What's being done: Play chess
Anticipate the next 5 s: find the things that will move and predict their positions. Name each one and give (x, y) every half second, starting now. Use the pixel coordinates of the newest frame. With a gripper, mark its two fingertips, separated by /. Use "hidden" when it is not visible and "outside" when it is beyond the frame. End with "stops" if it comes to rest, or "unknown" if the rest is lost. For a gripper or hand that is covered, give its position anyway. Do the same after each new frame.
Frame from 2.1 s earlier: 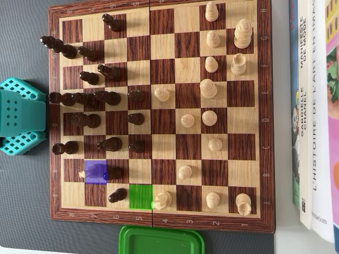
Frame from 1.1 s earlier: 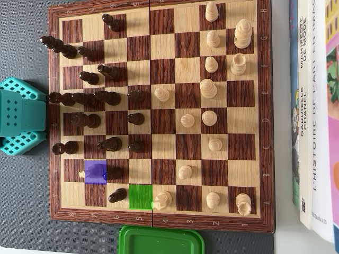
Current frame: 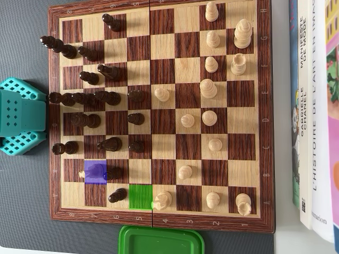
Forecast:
gripper: outside outside outside outside outside outside outside (59, 137)/(57, 152) (56, 138)/(56, 150) (57, 154)/(58, 166) (77, 161)/(78, 172)

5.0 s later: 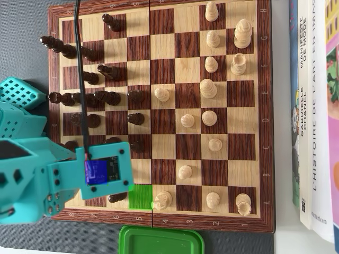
gripper: (77, 161)/(78, 172) (85, 162)/(86, 173) (91, 168)/(92, 178) (86, 163)/(88, 173) (86, 163)/(87, 167) (85, 165)/(85, 165) (85, 166)/(85, 166) (75, 162)/(75, 162) (69, 175)/(69, 175) (91, 189)/(91, 189) (111, 198)/(111, 198)

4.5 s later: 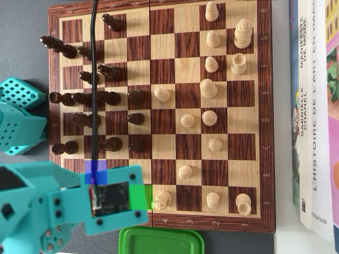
gripper: (91, 189)/(91, 189) (111, 198)/(111, 198) (125, 199)/(125, 199) (132, 197)/(132, 197) (132, 197)/(132, 197) (132, 196)/(132, 196) (132, 195)/(133, 201) (127, 191)/(128, 200) (126, 193)/(128, 203) (107, 197)/(107, 209) (99, 178)/(98, 192)

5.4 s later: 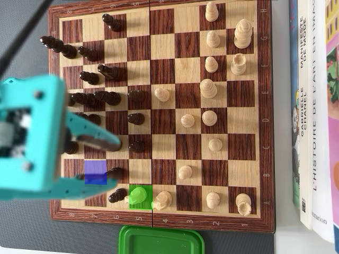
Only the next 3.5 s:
gripper: (123, 143)/(121, 159) (134, 95)/(133, 116) (21, 60)/(19, 90) outside outside outside outside outside

